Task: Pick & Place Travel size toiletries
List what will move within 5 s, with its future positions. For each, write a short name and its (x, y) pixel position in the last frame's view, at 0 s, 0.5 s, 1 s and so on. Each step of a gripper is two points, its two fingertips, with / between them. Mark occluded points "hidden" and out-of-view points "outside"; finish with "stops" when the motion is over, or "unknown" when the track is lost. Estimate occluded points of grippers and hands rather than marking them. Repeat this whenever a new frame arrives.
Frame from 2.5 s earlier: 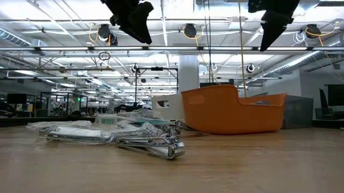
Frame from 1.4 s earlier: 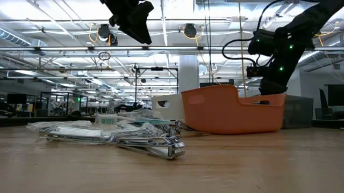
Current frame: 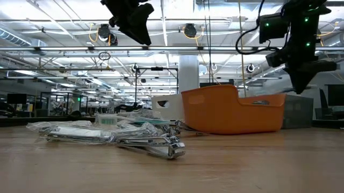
teal wrapped toothbrush: (135, 121) (135, 121) (135, 121) (135, 121) (137, 122) (137, 123) (133, 124) (129, 111) (145, 80) (183, 61) (197, 56)
clear plastic wrapper: (110, 120) (110, 120) (110, 120) (110, 120) (111, 121) (111, 122) (109, 123) (106, 110) (122, 80) (160, 64) (177, 59)
bagged dark oval brush: (56, 128) (56, 128) (56, 128) (56, 128) (56, 128) (56, 128) (56, 128) (50, 128) (41, 129) stops
robot's left gripper: (146, 45)/(151, 45) (146, 45)/(151, 45) (147, 46)/(151, 46) (132, 84)/(132, 85) (108, 106)/(103, 108) (111, 119)/(108, 122) (112, 126)/(108, 129) (99, 128)/(98, 128) (138, 72)/(138, 73) (164, 75)/(164, 76) (184, 59)/(184, 60)
robot's right gripper: (300, 92)/(299, 92) (286, 93)/(284, 92) (274, 92)/(269, 88) (243, 72)/(240, 70) (238, 52)/(234, 53) (236, 50)/(232, 52) (236, 50)/(232, 52) (236, 50)/(232, 52) (225, 58)/(219, 58) (218, 49)/(213, 49) (218, 65)/(213, 64)

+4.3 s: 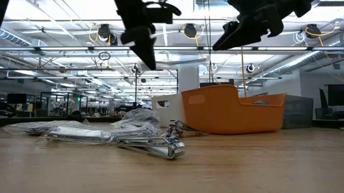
teal wrapped toothbrush: (174, 63) (196, 58) (198, 54) (219, 55) (245, 58) (259, 70) (272, 84) (279, 98) hidden hidden hidden
clear plastic wrapper: (149, 66) (176, 61) (178, 57) (182, 40) (185, 20) (192, 15) (194, 14) (178, 28) (177, 31) (171, 39) (139, 70)
robot's left gripper: (154, 69)/(154, 70) (181, 64)/(181, 65) (184, 59)/(184, 59) (186, 59)/(185, 60) (192, 25)/(192, 24) (196, 19)/(197, 18) (200, 16)/(201, 15) (181, 28)/(182, 27) (180, 32)/(181, 31) (179, 32)/(180, 31) (150, 71)/(151, 70)
robot's right gripper: (220, 49)/(214, 50) (218, 59)/(213, 59) (217, 62)/(214, 62) (220, 66)/(219, 66) (255, 72)/(255, 71) (282, 80)/(282, 80) (288, 91)/(288, 91) (293, 102)/(293, 102) (293, 102)/(291, 98) (275, 87)/(275, 88) (238, 49)/(236, 57)

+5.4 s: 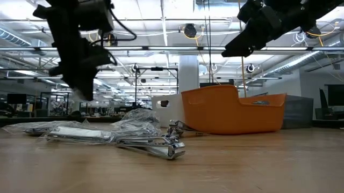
clear plastic wrapper: (87, 96) (75, 108) (69, 114) (63, 121) (67, 116) (81, 93) (97, 67) (108, 77) (112, 115) (101, 114) (100, 108)
bagged dark oval brush: (41, 129) (41, 129) (41, 129) (41, 129) (46, 128) (74, 112) (96, 120) (109, 124) (110, 126) (100, 127) (98, 125)
robot's left gripper: (89, 101)/(92, 101) (64, 112)/(75, 112) (65, 112)/(69, 101) (64, 131)/(58, 129) (68, 138)/(64, 141) (94, 88)/(94, 88) (145, 42)/(146, 41) (119, 85)/(120, 80) (114, 128)/(112, 132) (110, 128)/(109, 129) (107, 122)/(107, 122)
robot's right gripper: (226, 47)/(222, 54) (229, 50)/(223, 56) (230, 52)/(224, 59) (230, 53)/(224, 59) (230, 53)/(224, 59) (230, 53)/(224, 59) (230, 52)/(224, 60) (232, 56)/(226, 62) stops

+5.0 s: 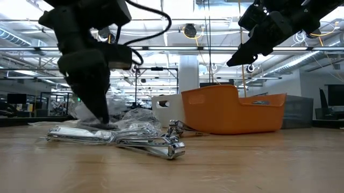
clear plastic wrapper: (100, 108) (126, 66) (160, 55) (183, 69) (188, 72) hidden hidden hidden hidden hidden hidden
bagged dark oval brush: (98, 125) (134, 75) (164, 62) (184, 80) (188, 87) hidden hidden hidden hidden hidden hidden
robot's left gripper: (107, 122)/(107, 122) (134, 69)/(135, 69) (171, 47)/(171, 46) (195, 74)/(196, 73) (191, 80)/(193, 79) (186, 82)/(197, 79) (133, 68)/(145, 65) (130, 106)/(140, 99) (130, 115)/(141, 107) (135, 124)/(144, 115) (139, 121)/(146, 107)

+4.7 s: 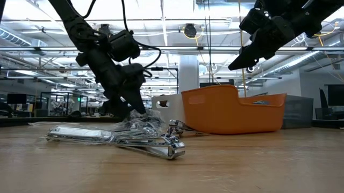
bagged dark oval brush: (144, 120) (148, 120) (147, 121) (149, 117) (152, 86) (162, 88) (173, 90) (183, 92) (184, 96) hidden hidden
robot's left gripper: (135, 124)/(144, 114) (140, 119)/(145, 105) (139, 120)/(142, 111) (141, 111)/(141, 110) (144, 78)/(144, 77) (157, 50)/(157, 50) (169, 55)/(170, 54) (179, 87)/(179, 87) (180, 90)/(182, 88) (170, 83)/(178, 75) (131, 97)/(140, 89)

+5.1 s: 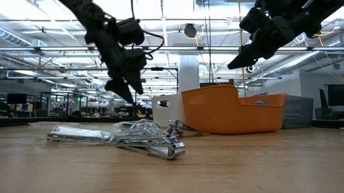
bagged dark oval brush: (133, 126) (133, 126) (133, 126) (133, 126) (132, 126) (133, 122) (137, 103) (149, 77) (169, 67) (176, 84) (175, 103)
robot's left gripper: (133, 103)/(142, 94) (129, 116)/(138, 107) (139, 128)/(147, 120) (139, 130)/(145, 119) (139, 128)/(141, 124) (141, 124)/(141, 124) (143, 100)/(143, 100) (155, 66)/(155, 66) (165, 51)/(165, 51) (180, 79)/(180, 79) (183, 97)/(183, 97)

